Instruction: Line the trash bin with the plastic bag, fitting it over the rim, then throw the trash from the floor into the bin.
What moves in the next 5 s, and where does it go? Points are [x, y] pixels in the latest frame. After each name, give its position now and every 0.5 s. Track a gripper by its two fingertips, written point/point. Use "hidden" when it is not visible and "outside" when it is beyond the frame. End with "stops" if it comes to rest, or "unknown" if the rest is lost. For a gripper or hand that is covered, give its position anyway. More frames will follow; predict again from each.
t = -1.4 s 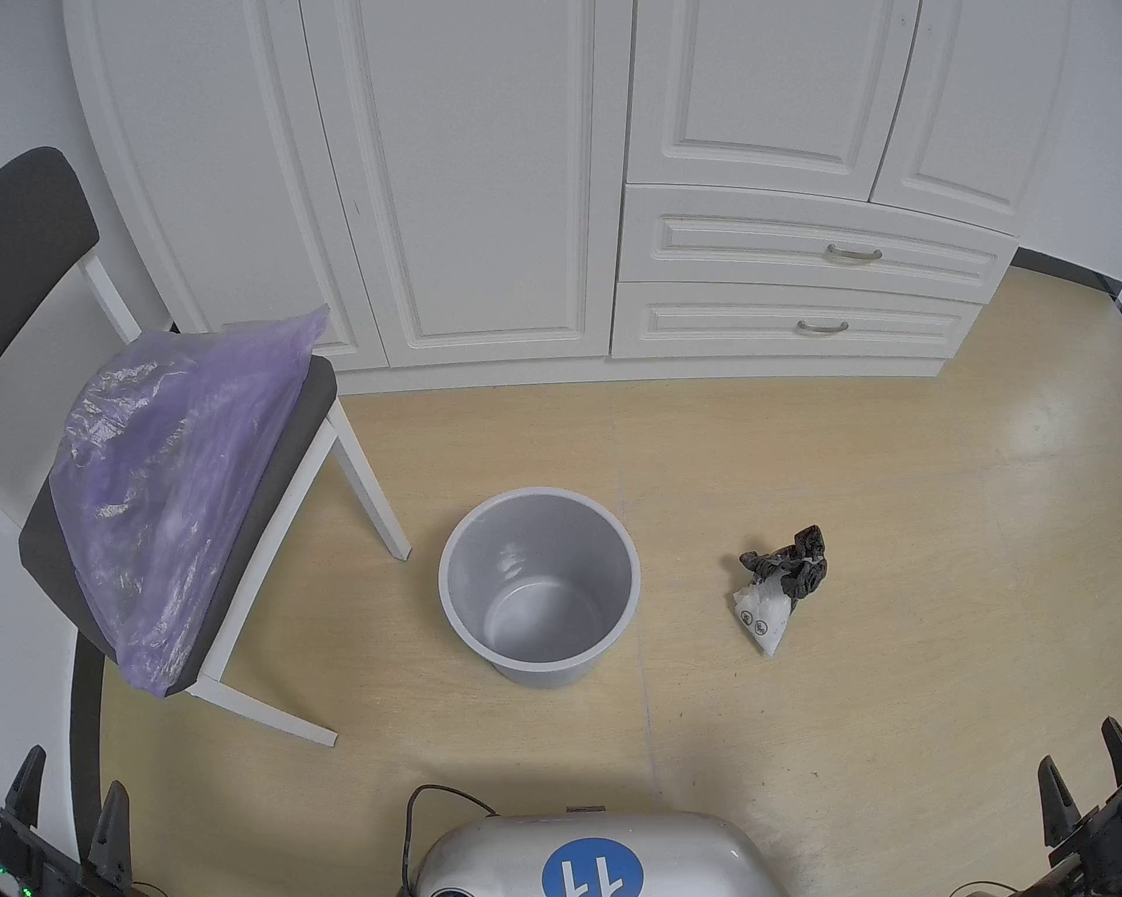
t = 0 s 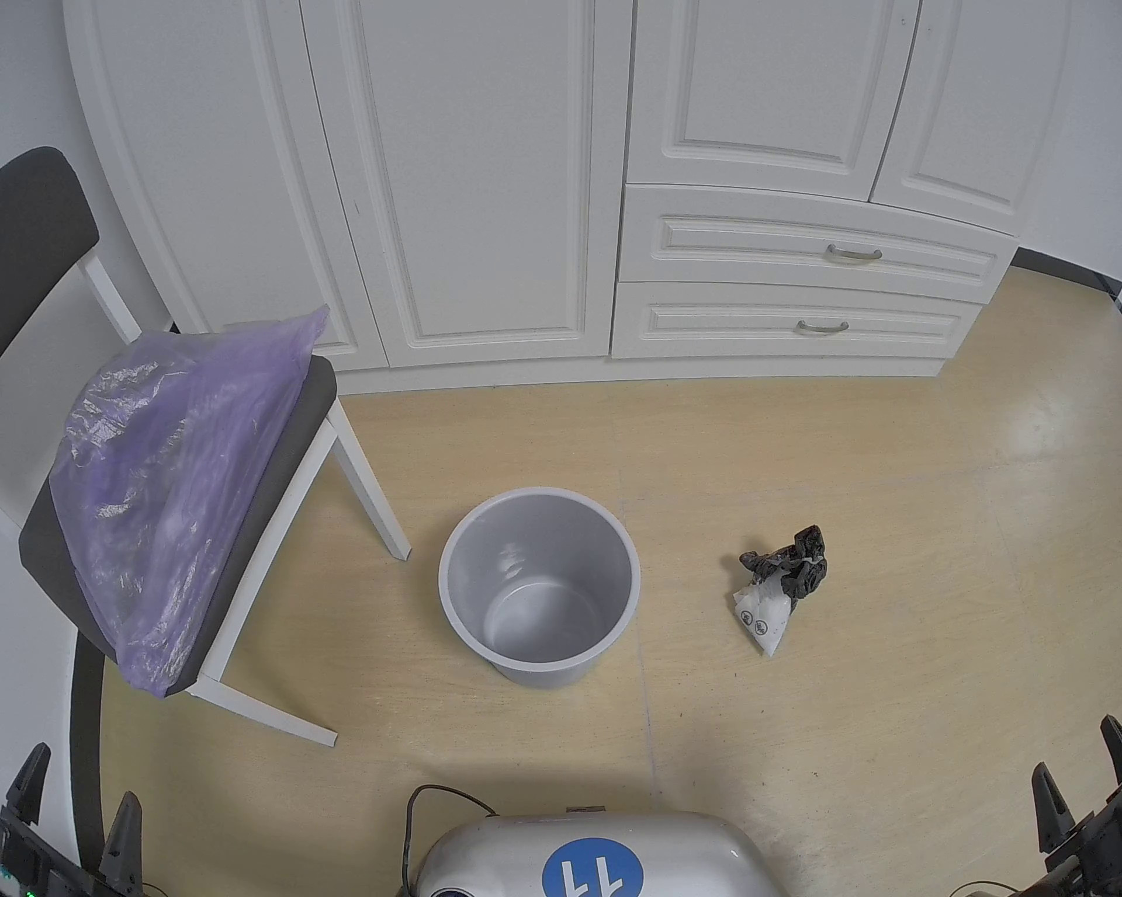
robot's left gripper: [51, 753]/[134, 798] [12, 714]/[76, 756] [1, 625]/[86, 699] [50, 395]/[142, 413] [206, 427]/[324, 483] [206, 512]/[309, 579] [190, 533]/[286, 574] [142, 530]/[229, 543] [124, 490]/[209, 496] [154, 448]/[246, 494] [161, 457]/[239, 530]
robot's right gripper: [1040, 767]/[1104, 722] [1087, 727]/outside [1100, 674]/outside [1077, 508]/[1120, 499] [1067, 494]/outside [1039, 512]/[1104, 526] [1033, 525]/[1099, 536] [1037, 525]/[1103, 537] [1041, 528]/[1106, 539] [1038, 536]/[1104, 544] [1036, 558]/[1105, 555]

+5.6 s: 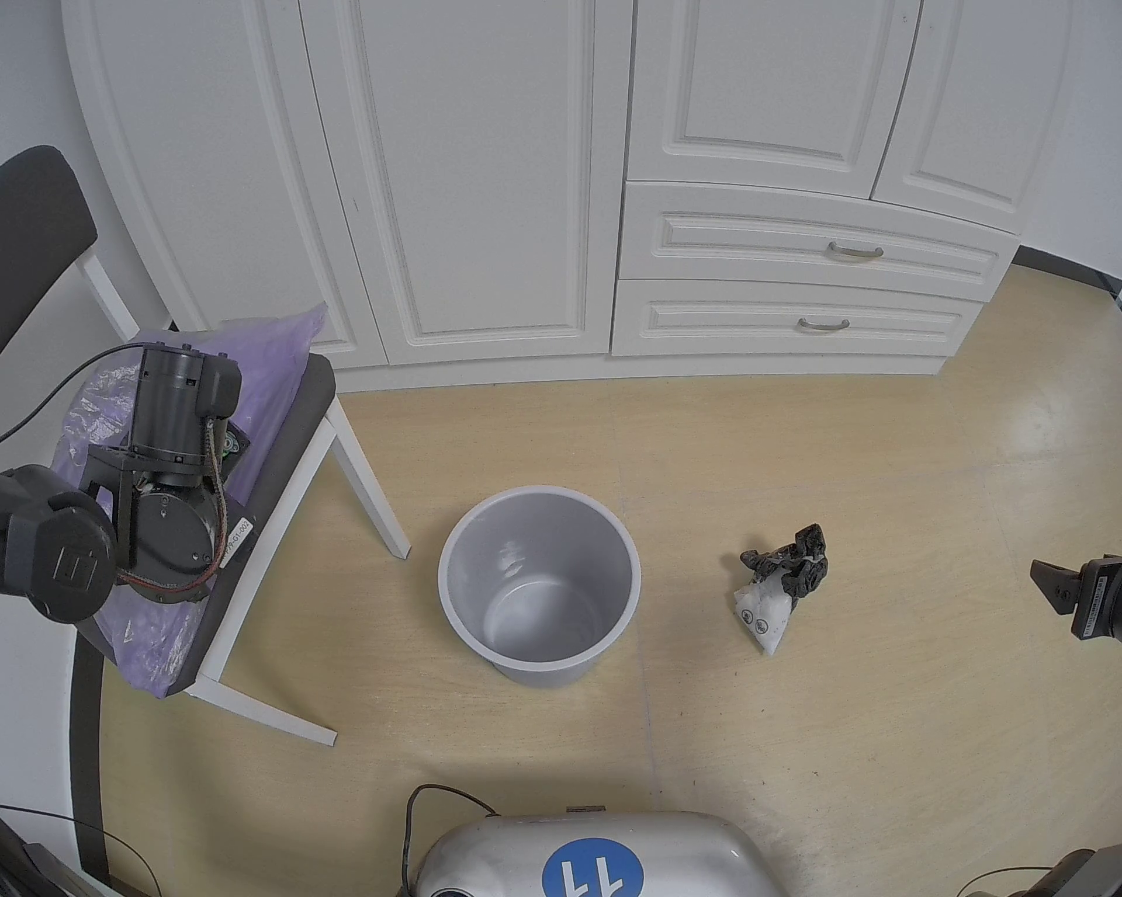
purple plastic bag: [170, 475] [169, 474] [168, 473] [166, 471] [165, 469] [163, 468] [163, 468] [161, 465] [158, 460] stops
robot's left gripper: [154, 452]/[233, 523] [145, 462]/[221, 531] [150, 452]/[222, 522] [113, 427]/[183, 501] [71, 428]/[147, 502] [94, 473]/[175, 541] [105, 489]/[184, 557] [87, 499]/[162, 564] [56, 466]/[130, 533] [67, 487]/[141, 550] [72, 469]/[147, 533]
robot's right gripper: [1037, 566]/[1105, 561] [1038, 572]/[1106, 565] [1041, 574]/[1108, 566] [1041, 574]/[1108, 566] [1040, 580]/[1107, 569] [1039, 583]/[1106, 571] [1039, 584]/[1107, 572] [1038, 589]/[1105, 575] stops

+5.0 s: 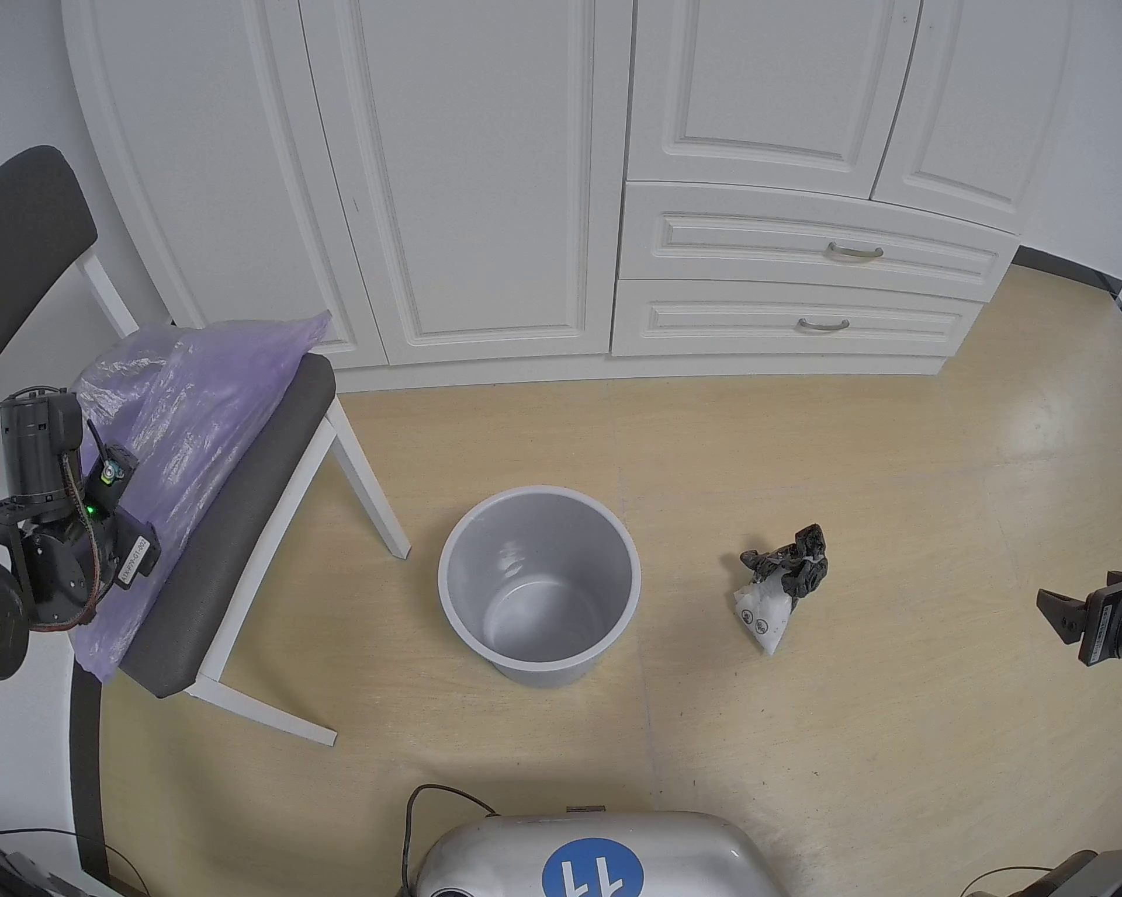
purple plastic bag: [156, 457] [156, 457] [151, 454] [152, 454] [152, 454] [151, 454] [151, 454] [151, 451] [152, 448] [166, 455] [199, 475]
robot's left gripper: [72, 469]/[147, 533] [67, 482]/[138, 541] [48, 481]/[117, 533] [67, 483]/[139, 537] [138, 490]/[222, 570] [185, 531]/[275, 575] [142, 515]/[224, 540] [115, 506]/[193, 525] [147, 519]/[158, 522] [151, 509]/[155, 510] [163, 562]/[167, 564]
robot's right gripper: [1043, 595]/[1109, 578] [1043, 595]/[1109, 578] [1041, 602]/[1108, 583] [1041, 603]/[1107, 583] [1038, 609]/[1105, 586] [1034, 615]/[1101, 590] stops

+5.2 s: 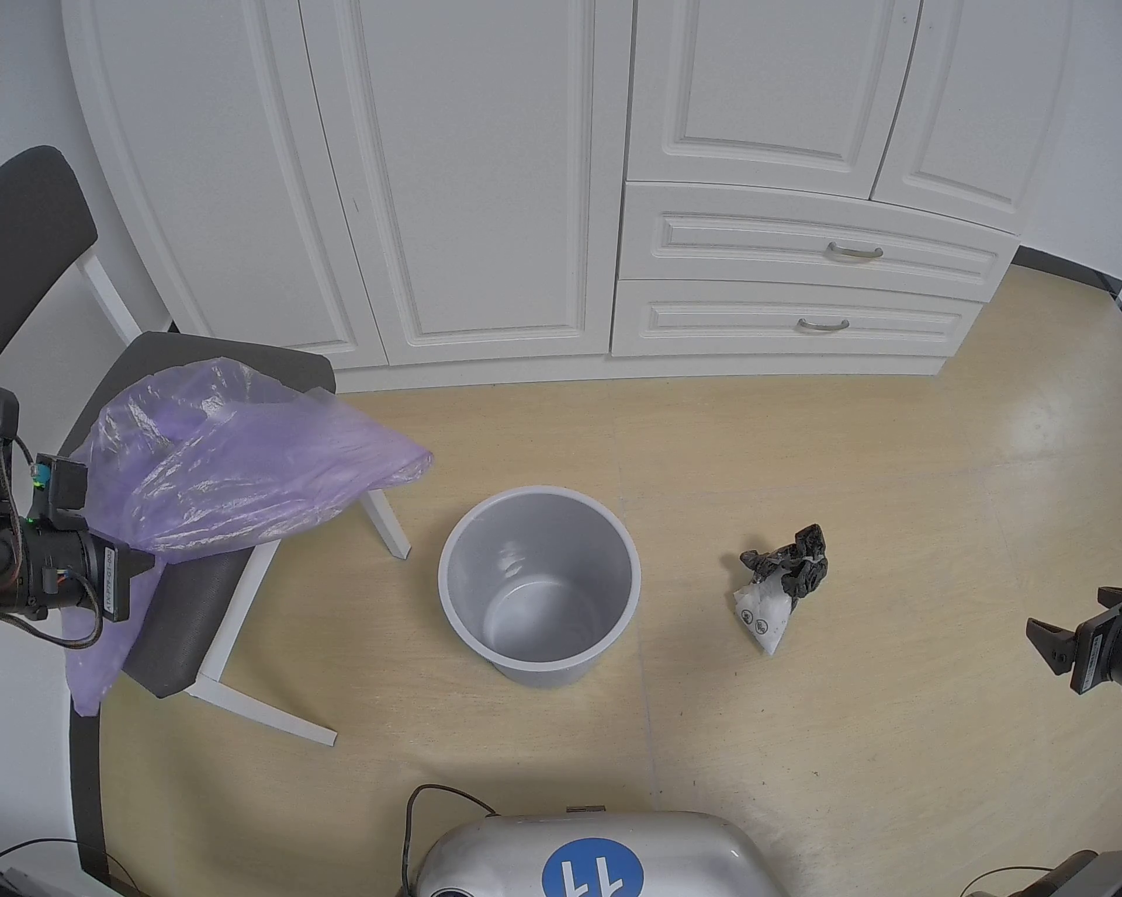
purple plastic bag: [212, 484] [213, 459] [213, 456] [210, 459] [209, 461] [213, 459] [219, 445] [221, 429] [216, 420] [218, 428] [219, 443]
robot's left gripper: [148, 562]/[152, 563] [113, 531]/[147, 543] [72, 539]/[139, 570] [60, 572]/[135, 653] [52, 497]/[125, 568] [79, 527]/[146, 592] [62, 462]/[128, 518] [53, 438]/[118, 485] [41, 412]/[107, 454] [53, 470]/[116, 514] [75, 531]/[141, 585]
robot's right gripper: [1032, 624]/[1100, 594] [1030, 629]/[1098, 599] [1031, 629]/[1098, 598] [1030, 631]/[1098, 597] [1031, 633]/[1098, 598] [1029, 635]/[1097, 600] [1030, 635]/[1098, 600] [1029, 635]/[1097, 601] [1027, 638]/[1095, 603] [1026, 642]/[1094, 607] [1024, 647]/[1092, 610]

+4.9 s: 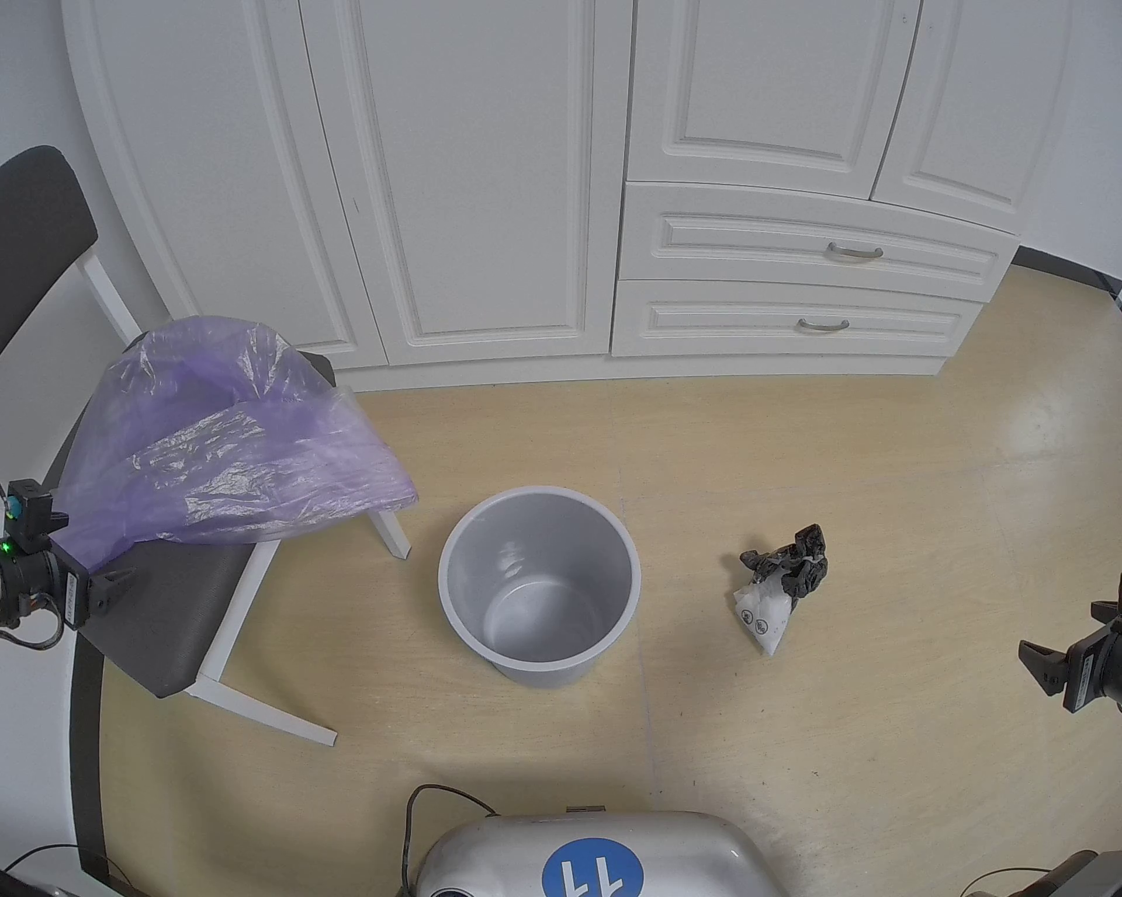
purple plastic bag: [219, 443] [219, 443] [219, 443] [222, 442] [225, 435] [226, 421] [230, 403] [229, 409] [228, 415] [224, 421] [224, 426]
robot's left gripper: [68, 528]/[132, 578] [89, 516]/[158, 575] [101, 499]/[168, 550] [109, 495]/[177, 540] [110, 470]/[178, 513] [105, 430]/[173, 468] [103, 410]/[170, 445] [104, 432]/[171, 466] [99, 442]/[169, 471] [88, 459]/[159, 479] [78, 464]/[150, 477]
robot's right gripper: [1025, 646]/[1093, 609] [1023, 651]/[1092, 611] [1022, 652]/[1091, 612] [1023, 651]/[1092, 612] [1023, 652]/[1091, 613] [1022, 655]/[1091, 615] [1022, 655]/[1090, 615] [1015, 617]/[1083, 584] [855, 518]/[932, 493] [561, 494]/[666, 452] [412, 493]/[507, 447]

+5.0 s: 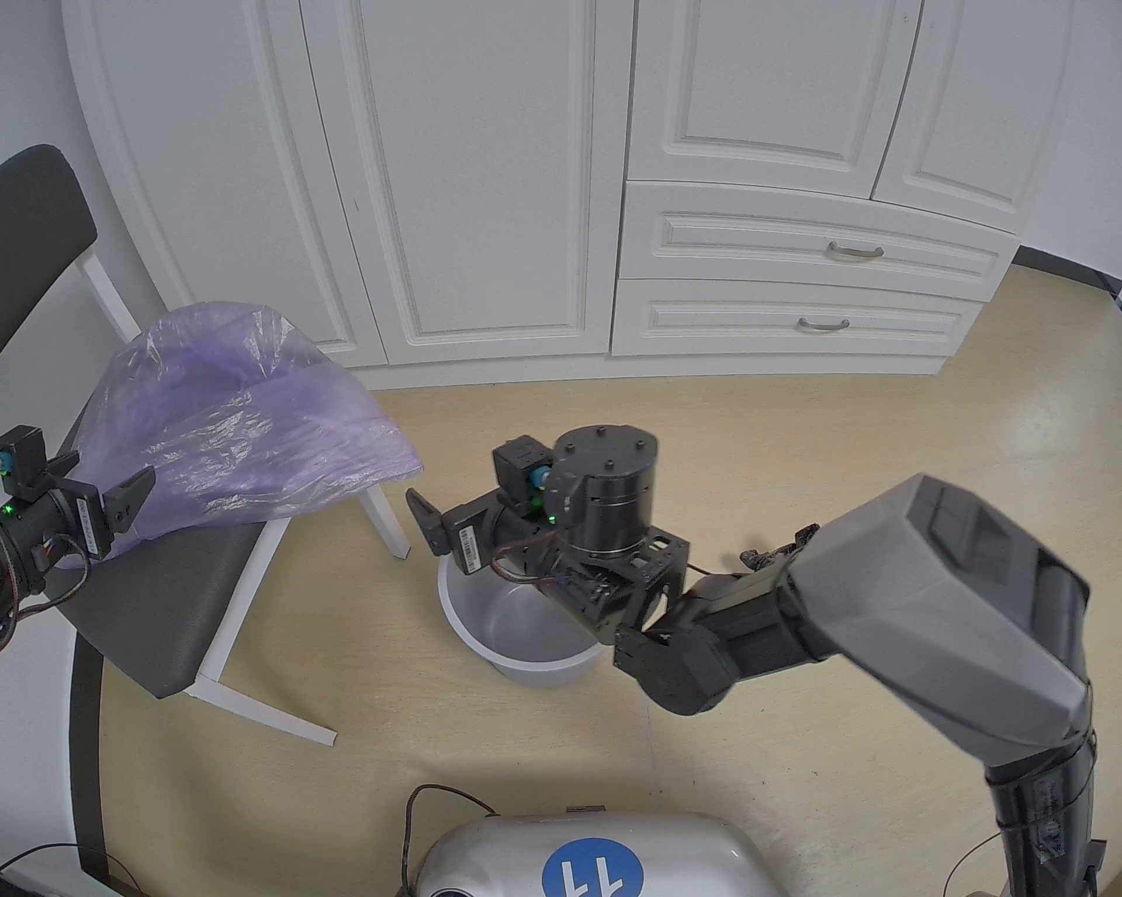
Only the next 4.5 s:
robot's left gripper: [78, 464]/[150, 477] [60, 458]/[130, 459] [51, 469]/[120, 468] [50, 470]/[119, 470] [46, 472]/[114, 470] [41, 472]/[108, 470] [40, 472]/[107, 470] [36, 483]/[103, 482] [32, 493]/[100, 495] [40, 526]/[110, 538]
robot's right gripper: [412, 493]/[507, 447] [393, 506]/[480, 467] [388, 480]/[477, 446] [392, 459]/[484, 431] [375, 457]/[470, 430] [359, 463]/[455, 434] [385, 459]/[478, 436] [392, 430]/[487, 412] [403, 443]/[410, 441] [334, 437]/[339, 435]

